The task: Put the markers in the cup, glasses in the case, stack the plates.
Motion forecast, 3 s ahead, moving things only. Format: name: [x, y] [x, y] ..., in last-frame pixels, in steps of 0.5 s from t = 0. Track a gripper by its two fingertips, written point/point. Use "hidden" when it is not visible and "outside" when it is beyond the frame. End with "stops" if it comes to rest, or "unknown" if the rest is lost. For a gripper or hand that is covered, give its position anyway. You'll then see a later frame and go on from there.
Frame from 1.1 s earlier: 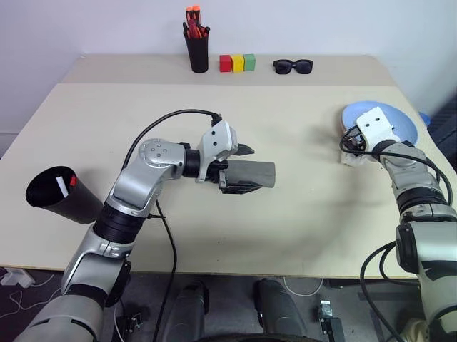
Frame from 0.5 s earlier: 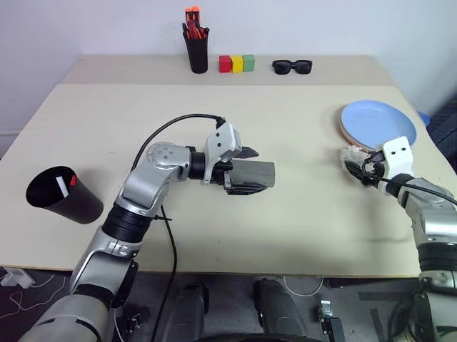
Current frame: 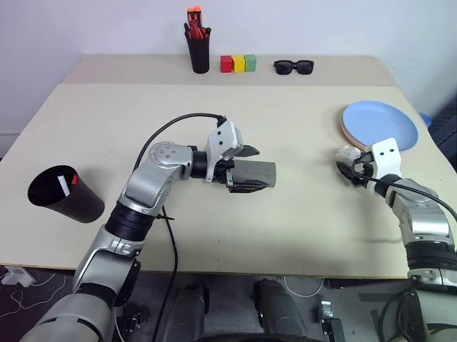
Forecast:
crumpled white tissue: [348, 157] [347, 152] [378, 113] [361, 133] [365, 134] [366, 136] [371, 138]
left gripper: [260, 152]/[269, 185] [256, 150]/[266, 182] [256, 148]/[266, 180] [251, 145]/[263, 175] [216, 108]/[244, 130] [190, 180]/[215, 204] [164, 195]/[187, 219]
right gripper: [337, 162]/[354, 152] [346, 152]/[352, 149] [376, 119]/[381, 114] [366, 120]/[383, 114] [334, 158]/[364, 145] [348, 198]/[379, 181] [363, 219]/[393, 202]

